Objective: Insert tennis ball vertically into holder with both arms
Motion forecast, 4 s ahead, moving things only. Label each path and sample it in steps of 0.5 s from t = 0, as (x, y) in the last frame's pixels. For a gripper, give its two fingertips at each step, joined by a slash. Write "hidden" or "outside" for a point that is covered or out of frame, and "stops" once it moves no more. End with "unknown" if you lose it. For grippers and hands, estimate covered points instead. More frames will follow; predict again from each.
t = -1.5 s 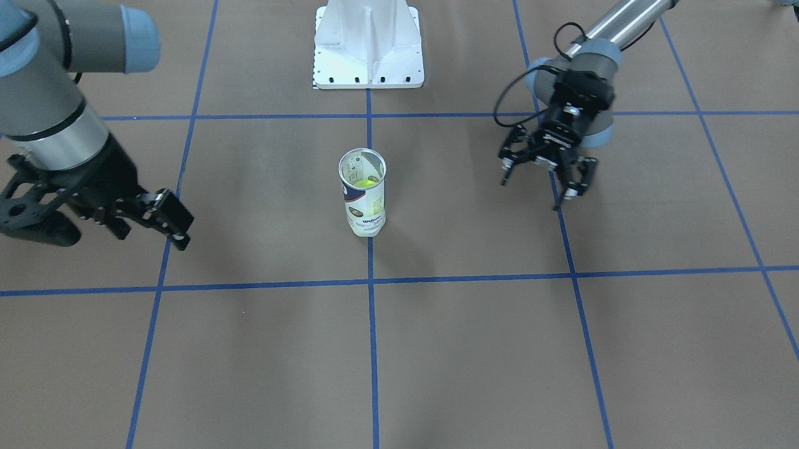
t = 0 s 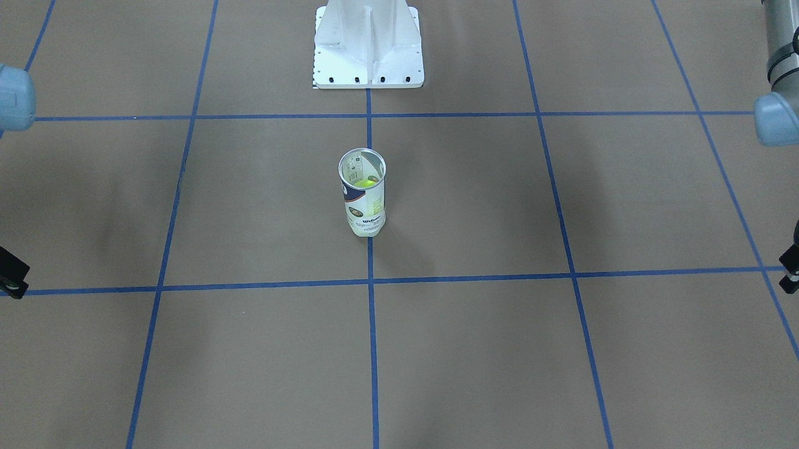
robot's left gripper: outside/(789, 288) outside/(796, 257) outside outside outside outside stops
robot's right gripper: (21, 293)/outside outside outside outside stops

